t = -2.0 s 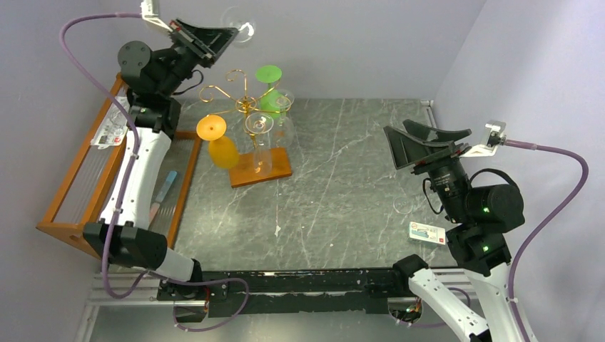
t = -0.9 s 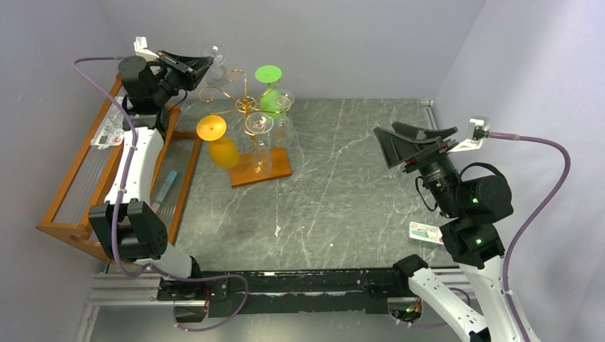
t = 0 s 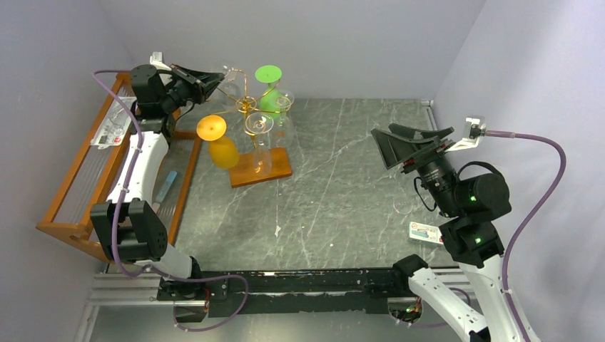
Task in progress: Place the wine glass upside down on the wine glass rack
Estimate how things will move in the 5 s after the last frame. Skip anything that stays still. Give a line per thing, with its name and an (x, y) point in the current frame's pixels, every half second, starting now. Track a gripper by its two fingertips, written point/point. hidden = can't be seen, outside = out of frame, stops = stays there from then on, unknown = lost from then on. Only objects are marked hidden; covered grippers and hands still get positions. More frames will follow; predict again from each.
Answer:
clear wine glass: (231, 86) (244, 86) (241, 75) (235, 80) (230, 83) (232, 88) stops
robot's left gripper: (224, 77)/(224, 77) (241, 76)/(241, 76) (239, 65)/(239, 65) (230, 67)/(230, 67) (227, 72)/(227, 71) (223, 76)/(224, 74) (212, 78)/(220, 68) (190, 80)/(205, 75) (219, 110)/(238, 117) (234, 125)/(252, 138) (239, 125)/(254, 140)
robot's right gripper: (375, 128)/(391, 123) (374, 128)/(390, 123) (373, 127)/(389, 123) (374, 126)/(390, 122) (373, 126)/(389, 122) (372, 125)/(388, 122) (372, 125)/(388, 122) (376, 127)/(398, 137) (407, 149)/(423, 158) (408, 163)/(425, 173) (406, 168)/(410, 171)

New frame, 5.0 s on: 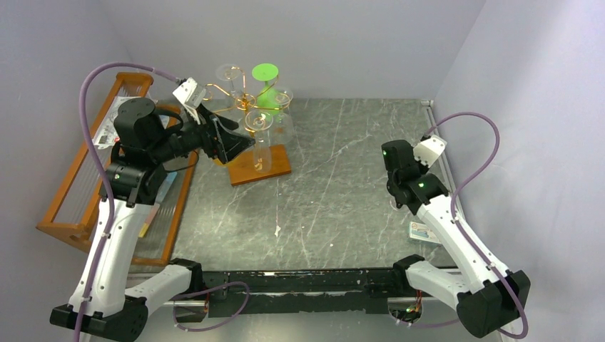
tall clear wine glass: (404, 184) (397, 179) (387, 160) (391, 110) (370, 114) (353, 120) (347, 120) (336, 113) (329, 127) (339, 154) (341, 160)
robot's left gripper: (239, 125)/(254, 140) (261, 135)/(269, 144) (281, 136)/(293, 138) (303, 128)/(309, 118) (328, 115)/(329, 105) (329, 108)/(328, 98) (324, 96)/(324, 96) (315, 85)/(316, 85) (327, 107)/(327, 107) (352, 144)/(353, 144) (353, 148)/(354, 149)
robot's right gripper: (406, 168)/(411, 171) (398, 165)/(401, 166) (390, 151)/(392, 152) (413, 117)/(415, 117) (401, 122)/(402, 121) (382, 132)/(382, 131) (373, 138)/(374, 137) (374, 139)/(385, 136) (350, 142)/(364, 131) (333, 161)/(335, 154) (332, 165)/(333, 158)

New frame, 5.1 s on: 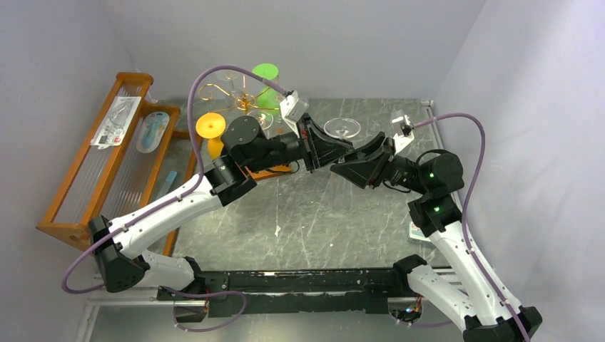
tall clear wine glass: (341, 161) (341, 167) (342, 165) (346, 163) (347, 166) (343, 168) (340, 170) (327, 174) (306, 181) (261, 184) (228, 170)
robot's left gripper: (353, 149)/(354, 149) (354, 153)/(354, 154) (341, 149)/(349, 168) (327, 148)/(330, 157) (345, 156)/(345, 152) (336, 154)/(337, 152) (337, 163)/(338, 162) (330, 169)/(330, 169) (305, 180)/(306, 180) (255, 183)/(255, 182) (223, 167)/(223, 167)
robot's right gripper: (332, 165)/(333, 158) (332, 164)/(333, 159) (335, 157)/(336, 152) (340, 155)/(342, 149) (339, 163)/(341, 156) (335, 170)/(337, 164) (332, 175)/(333, 169) (331, 179)/(333, 168) (332, 198)/(335, 168) (333, 191)/(340, 161) (332, 184)/(340, 156)

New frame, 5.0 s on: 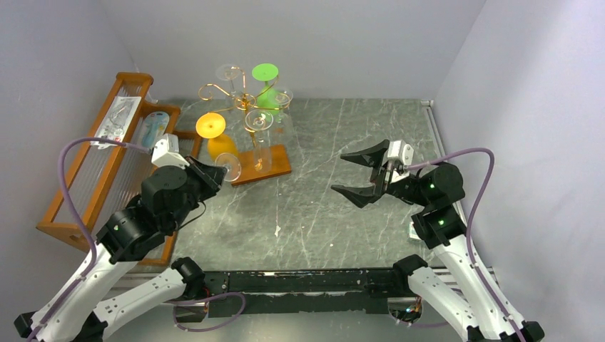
tall clear wine glass: (229, 171) (220, 155) (218, 136) (216, 116) (211, 103) (215, 106) (218, 108) (212, 100) (207, 104) (206, 109) (209, 111)
robot's left gripper: (223, 168)/(223, 168) (212, 153)/(212, 153) (203, 133)/(204, 132) (207, 114)/(208, 114) (202, 91)/(202, 91) (207, 96)/(208, 96) (217, 95)/(217, 95) (207, 84)/(207, 83) (198, 95)/(198, 94) (196, 100)/(197, 99) (188, 105)/(193, 100)

